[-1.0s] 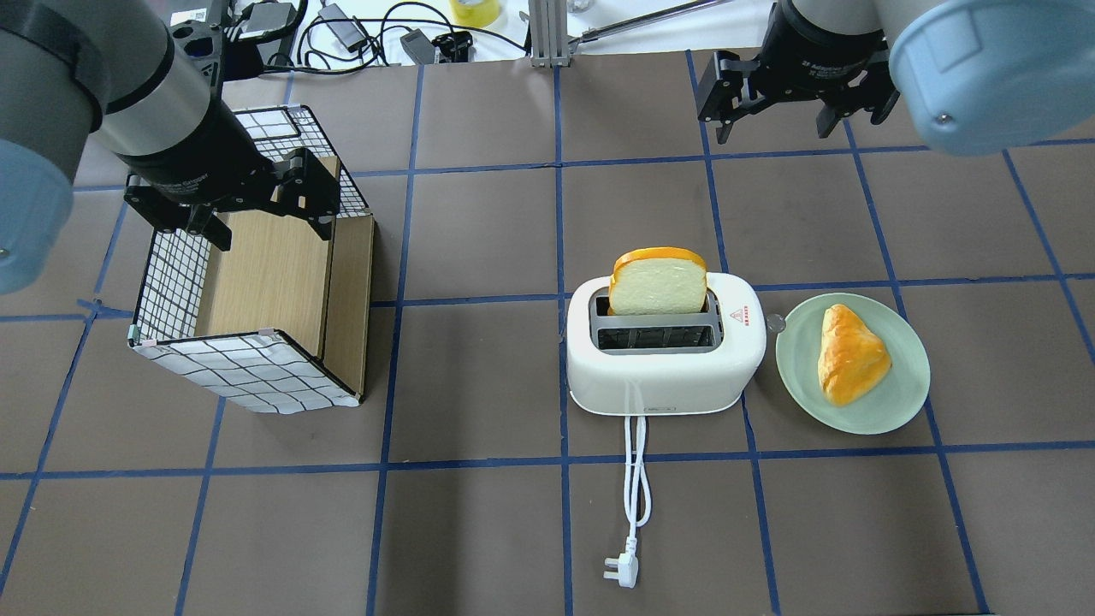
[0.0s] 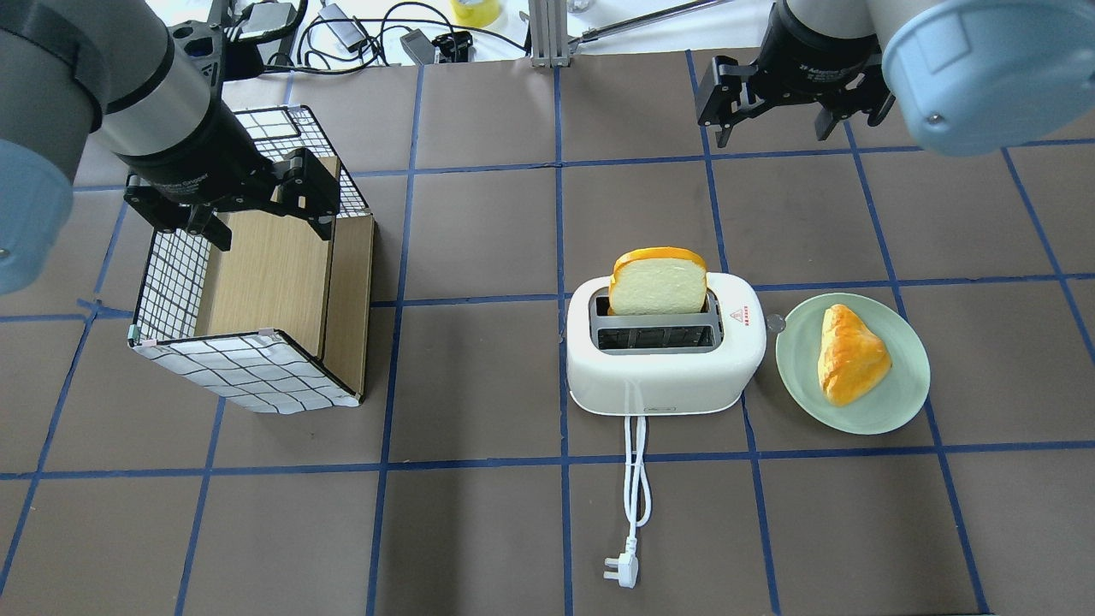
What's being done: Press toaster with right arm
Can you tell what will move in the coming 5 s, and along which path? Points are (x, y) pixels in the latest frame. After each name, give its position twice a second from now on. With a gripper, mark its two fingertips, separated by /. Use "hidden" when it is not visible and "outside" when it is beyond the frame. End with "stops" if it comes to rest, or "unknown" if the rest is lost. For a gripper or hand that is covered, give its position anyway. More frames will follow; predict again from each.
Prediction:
robot's right gripper: (724, 137)/(816, 132) (738, 148)/(818, 143) (824, 204)/(837, 203) (824, 288)/(824, 288) (804, 312)/(804, 312) (793, 317)/(793, 317) (790, 319)/(790, 319) (776, 319)/(777, 319) (776, 316)/(776, 316) (788, 321)/(788, 321) (785, 319)/(785, 319)

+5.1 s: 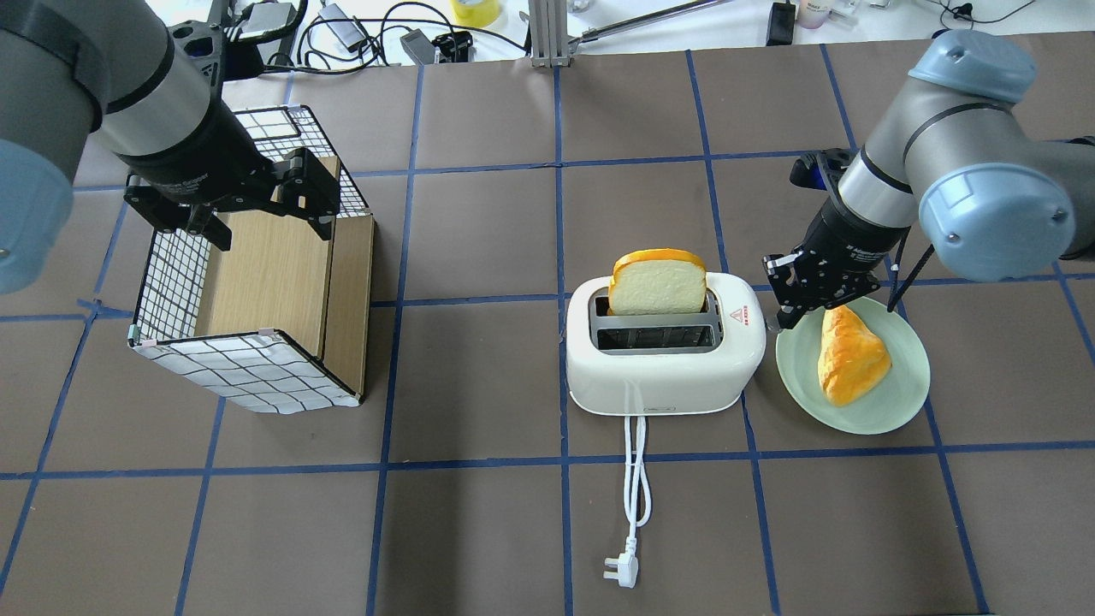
robot's right gripper: (784, 322)/(784, 322) (781, 326)/(782, 326) (778, 329)/(779, 329) (769, 333)/(770, 333) (770, 334)/(770, 334) (774, 329)/(774, 329) (813, 279)/(813, 279) (879, 197)/(880, 197) (837, 169)/(865, 171) (790, 135)/(883, 134) (787, 131)/(884, 128)

